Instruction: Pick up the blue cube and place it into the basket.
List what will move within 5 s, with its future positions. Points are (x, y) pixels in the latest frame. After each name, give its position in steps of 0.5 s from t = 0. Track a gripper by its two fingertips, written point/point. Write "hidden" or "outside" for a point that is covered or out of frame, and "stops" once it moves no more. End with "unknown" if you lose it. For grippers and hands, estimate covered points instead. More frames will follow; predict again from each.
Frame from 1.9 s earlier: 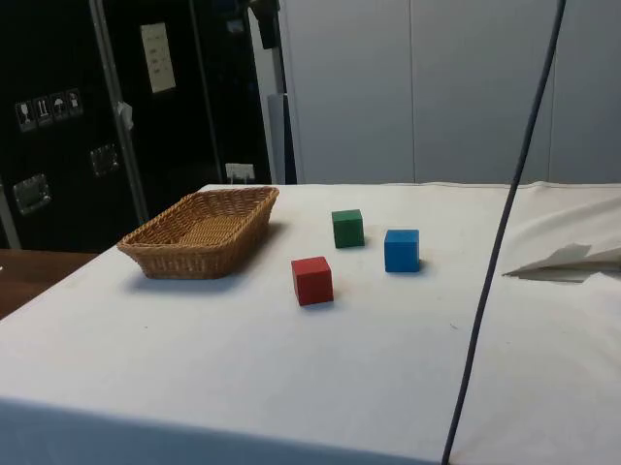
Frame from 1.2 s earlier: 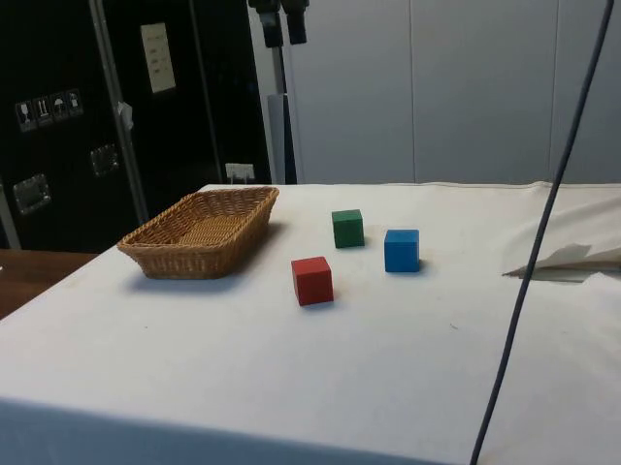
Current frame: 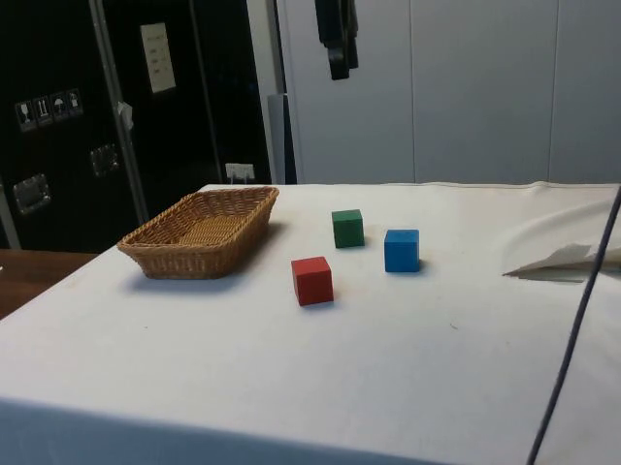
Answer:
robot gripper: (340, 77)/(350, 66) (354, 97)/(364, 83) (363, 136)/(372, 120) (371, 154)/(379, 137) (379, 171)/(387, 153) (387, 189)/(394, 169) (389, 212)/(396, 190) (389, 237)/(396, 213) (391, 244)/(398, 219) (393, 248)/(399, 223) (396, 255)/(401, 231)

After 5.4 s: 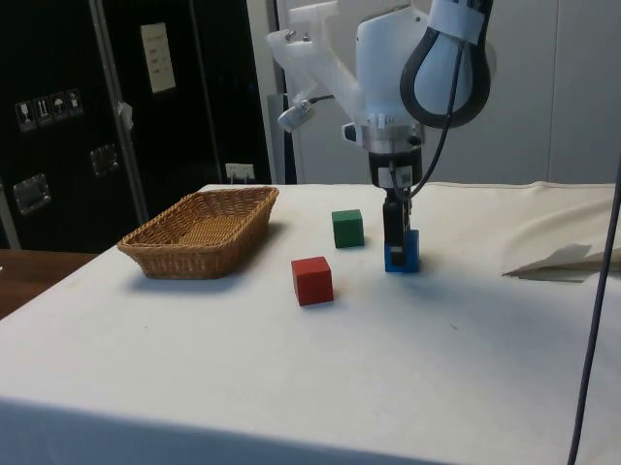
blue cube: (402, 251) (400, 247) (398, 242) (399, 210) (396, 177) (367, 155) (337, 137) (302, 135) (264, 139) (241, 154) (218, 169)
robot gripper: (398, 262)/(403, 236) (397, 258)/(401, 235) (396, 254)/(400, 234) (397, 221)/(402, 202) (394, 187)/(399, 171) (365, 164)/(372, 149) (335, 145)/(344, 131) (299, 143)/(310, 129) (260, 148)/(271, 134) (236, 163)/(249, 148) (213, 178)/(227, 161)

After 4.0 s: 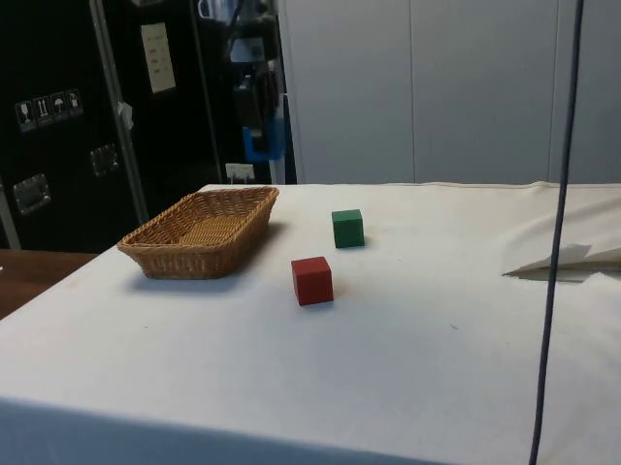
blue cube: (264, 139) (241, 154) (218, 169) (195, 184) (198, 189) (201, 196) (204, 205) (207, 220) (209, 226) stops
robot gripper: (260, 148)/(271, 134) (236, 163)/(249, 148) (213, 178)/(227, 161) (189, 193)/(205, 175) (192, 199)/(208, 181) (195, 205)/(211, 188) (198, 215)/(213, 198) (201, 230)/(217, 211) (199, 232)/(217, 212) (193, 223)/(214, 201) (192, 202)/(214, 183)

